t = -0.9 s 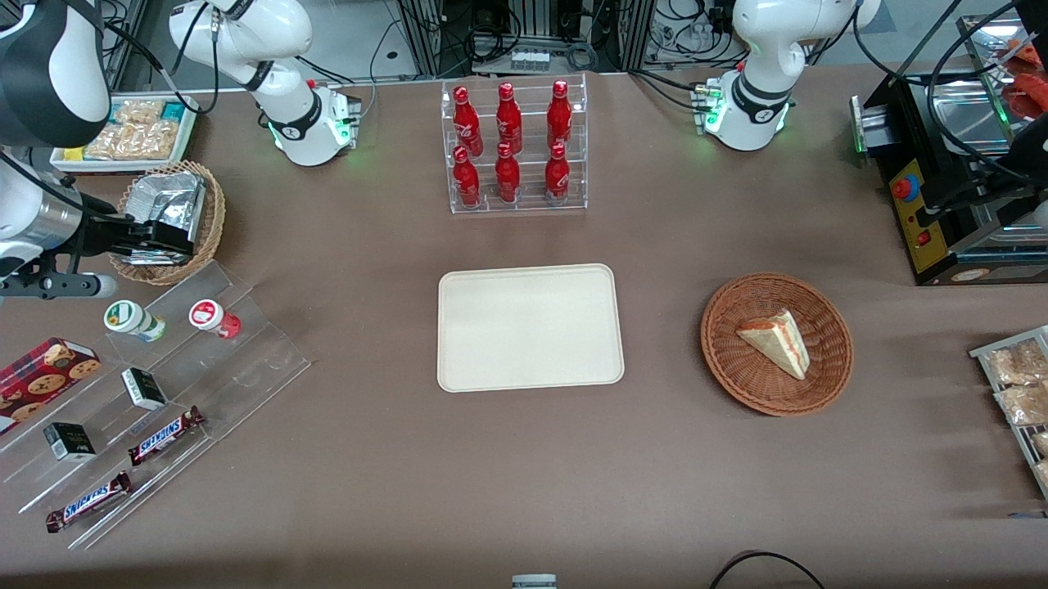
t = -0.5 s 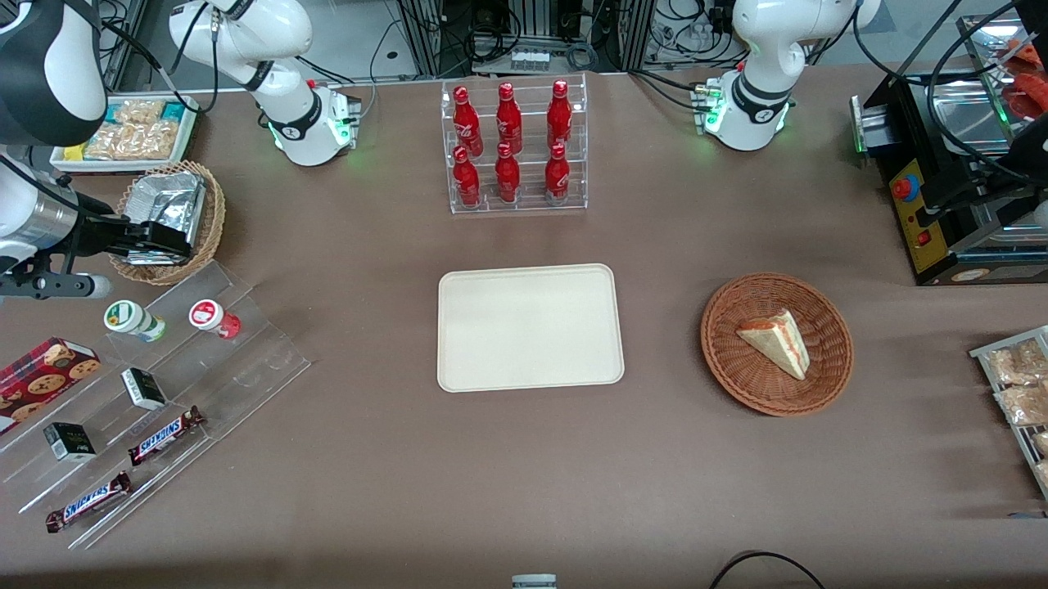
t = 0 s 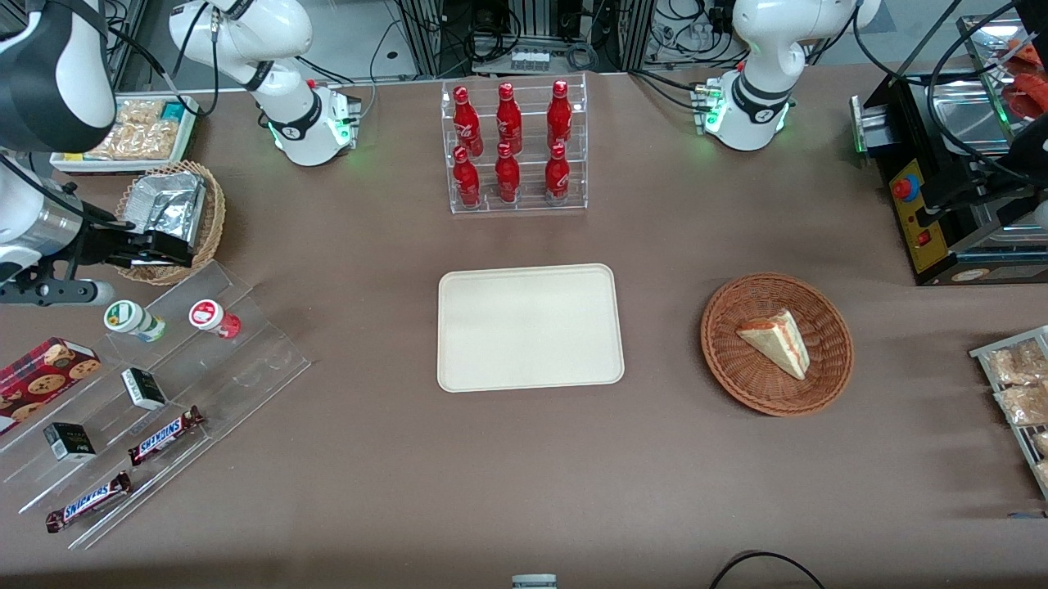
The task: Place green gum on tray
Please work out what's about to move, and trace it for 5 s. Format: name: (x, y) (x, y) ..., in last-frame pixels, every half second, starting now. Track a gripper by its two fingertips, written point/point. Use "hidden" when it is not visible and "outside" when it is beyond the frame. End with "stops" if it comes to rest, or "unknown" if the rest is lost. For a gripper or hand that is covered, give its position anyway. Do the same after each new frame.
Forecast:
green gum bottle with white lid: (134, 321) (134, 321) (134, 321) (134, 321) (134, 321) (134, 321) (125, 318) (134, 317) (198, 314) (292, 307) (404, 305)
gripper: (131, 263)/(187, 262) (106, 291)/(160, 274) (79, 315)/(129, 282) (80, 323)/(129, 290) (96, 331)/(142, 299) (114, 333)/(148, 310) (112, 331)/(140, 311) (102, 327)/(132, 307) (176, 323)/(206, 305) (277, 310)/(308, 298) (388, 303)/(418, 298)

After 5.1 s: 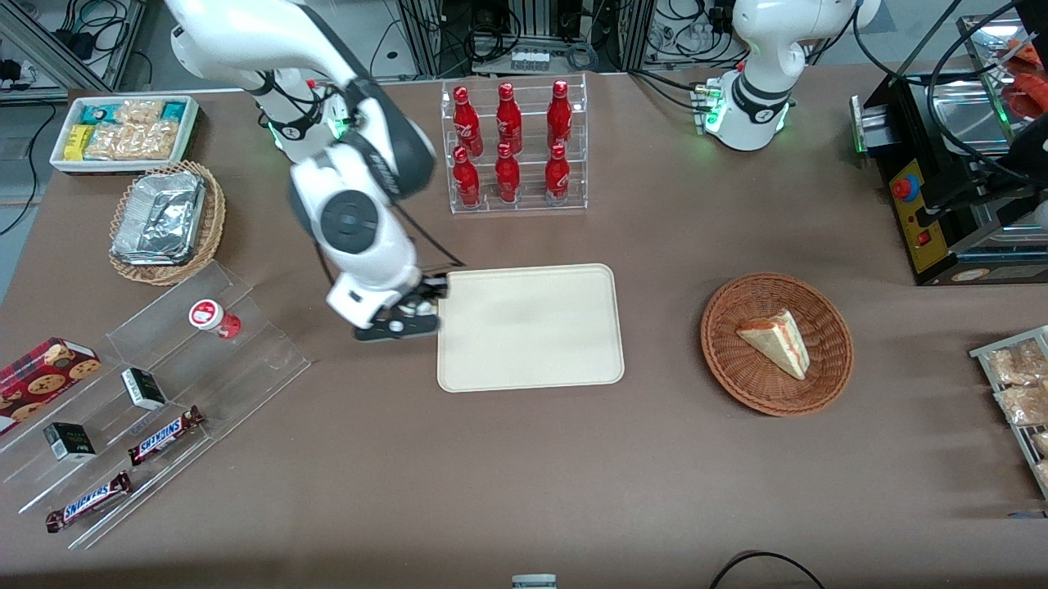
green gum bottle with white lid: (421, 304) hidden hidden hidden hidden hidden (519, 324) stops
gripper: (402, 305)/(432, 301) (480, 315)/(508, 315) (500, 321)/(527, 322) (506, 324)/(532, 325) (495, 327)/(538, 328) (498, 327)/(541, 327) (474, 313)/(522, 309) (421, 299)/(473, 292) (355, 304)/(410, 302) (253, 312)/(308, 314) (166, 304)/(223, 301)

